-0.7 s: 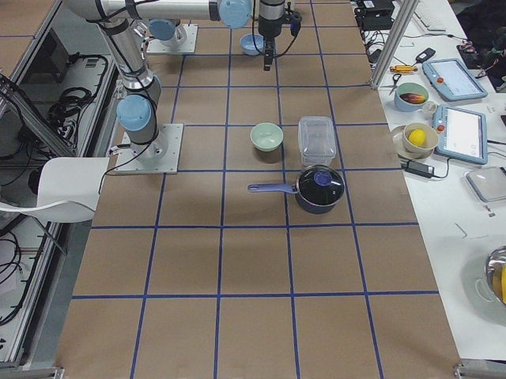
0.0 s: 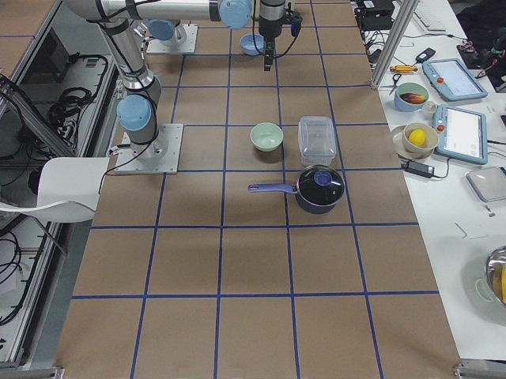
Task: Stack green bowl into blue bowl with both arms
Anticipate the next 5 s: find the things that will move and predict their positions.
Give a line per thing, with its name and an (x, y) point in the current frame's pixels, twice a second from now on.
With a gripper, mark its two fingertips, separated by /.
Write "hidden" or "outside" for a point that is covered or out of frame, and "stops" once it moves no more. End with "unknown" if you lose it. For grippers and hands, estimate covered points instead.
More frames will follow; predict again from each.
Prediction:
green bowl: (266, 137) (266, 137) (266, 137) (266, 137) (266, 137) (267, 137) (271, 131) (275, 126) (276, 117) (270, 99) (265, 81)
blue bowl: (253, 44) hidden hidden hidden hidden (260, 55) hidden hidden hidden hidden hidden
left gripper: outside outside (254, 52)/(254, 47) (256, 56)/(256, 51) (259, 61)/(259, 57) (263, 65)/(263, 61) (269, 63)/(268, 60) (275, 62)/(274, 58) (279, 62)/(278, 57) outside outside
right gripper: (267, 71)/(268, 66) (274, 92)/(276, 87) (282, 113)/(284, 107) (280, 129)/(282, 123) (275, 144)/(277, 138) (271, 155)/(273, 149) (275, 149)/(278, 144) (280, 143)/(282, 139) (282, 132)/(283, 129) (276, 113)/(278, 109) (271, 93)/(272, 90)

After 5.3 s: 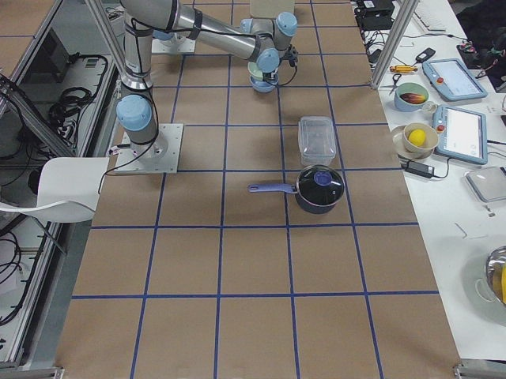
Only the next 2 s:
right gripper: (268, 81)/(269, 78) (269, 85)/(271, 82) (275, 85)/(275, 81) (275, 80)/(276, 75) (268, 70)/(269, 65)

